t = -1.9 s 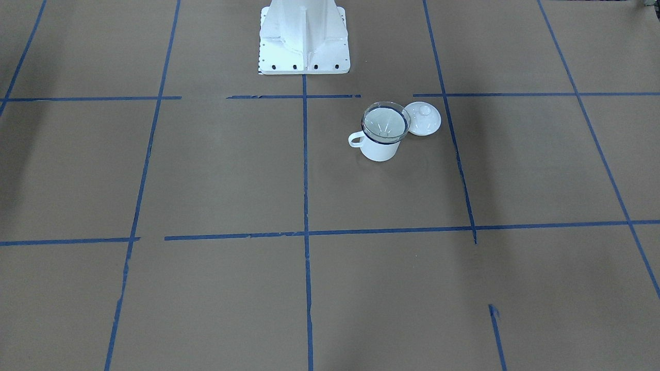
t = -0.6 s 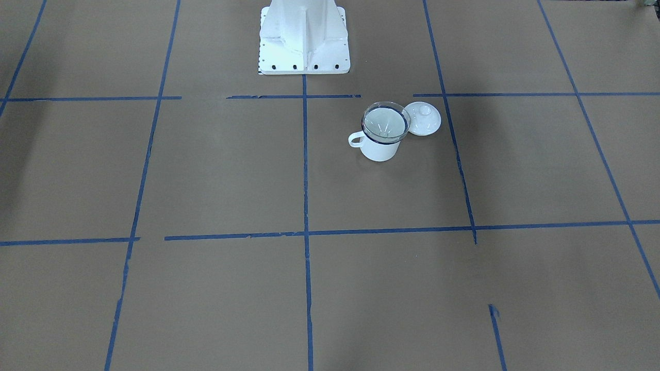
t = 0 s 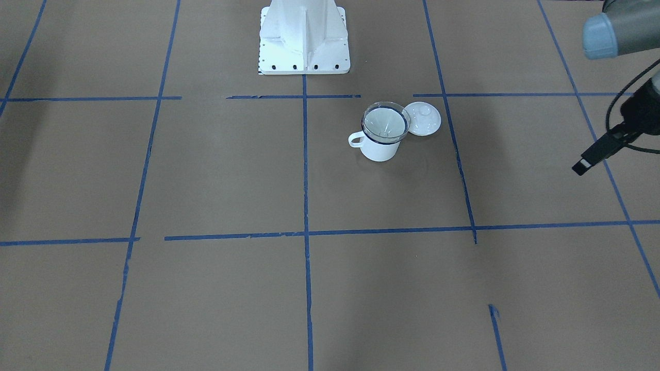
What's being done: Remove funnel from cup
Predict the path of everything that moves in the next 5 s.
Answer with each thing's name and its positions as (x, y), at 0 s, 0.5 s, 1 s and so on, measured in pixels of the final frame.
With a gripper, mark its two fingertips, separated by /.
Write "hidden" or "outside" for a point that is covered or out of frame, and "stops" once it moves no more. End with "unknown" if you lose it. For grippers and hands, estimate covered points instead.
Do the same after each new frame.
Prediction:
clear funnel: (385, 126) (385, 126) (385, 126) (385, 126) (385, 126) (385, 126) (385, 126) (385, 124) (385, 117) (390, 123) (404, 169)
robot's left gripper: (600, 155)/(576, 170) (485, 149)/(465, 170) (417, 129)/(400, 154) (394, 116)/(380, 142) (388, 121)/(375, 146) (385, 127)/(374, 147) (382, 128)/(373, 144) (380, 130)/(373, 142) (376, 134)/(376, 135) (381, 124)/(380, 126) (397, 157)/(397, 158)

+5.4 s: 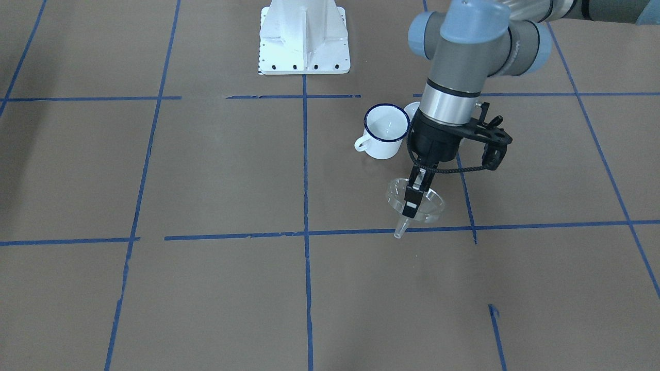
clear funnel: (415, 204) (422, 226) (429, 248) (431, 256) stops
robot's left gripper: (410, 213)/(409, 214) (434, 261)/(434, 262) (439, 260)/(439, 261) (430, 258)/(430, 258) (428, 258)/(428, 258) (429, 255)/(428, 259) (431, 239)/(427, 251) (441, 198)/(427, 212) (473, 140)/(453, 156) (457, 101)/(435, 116) (439, 93)/(418, 109)

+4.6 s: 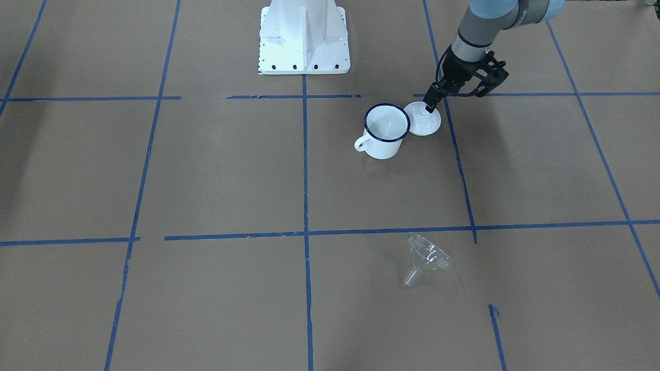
white round lid: (422, 118) (422, 118) (422, 118) (422, 118) (422, 118) (424, 118) (434, 115) (431, 114) (412, 117) (398, 118) (394, 118)
robot's left gripper: (450, 96)/(429, 111) (436, 93)/(415, 109) (431, 96)/(411, 111) (431, 101)/(413, 115) (430, 104)/(414, 116) (425, 109)/(417, 115) (443, 107)/(436, 114) (433, 100)/(424, 107) (407, 103)/(399, 111) (400, 110)/(391, 118) (397, 108)/(388, 116)

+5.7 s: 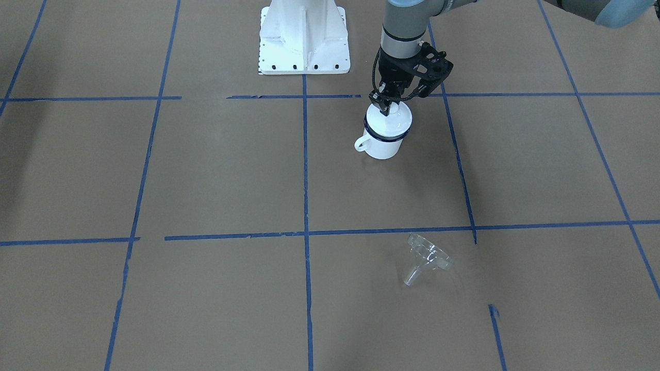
robot's left gripper: (393, 105)/(384, 113) (392, 105)/(384, 113) (393, 105)/(384, 114) (400, 96)/(376, 117) (409, 96)/(382, 115) (497, 116)/(461, 130) outside/(616, 146) outside outside outside outside

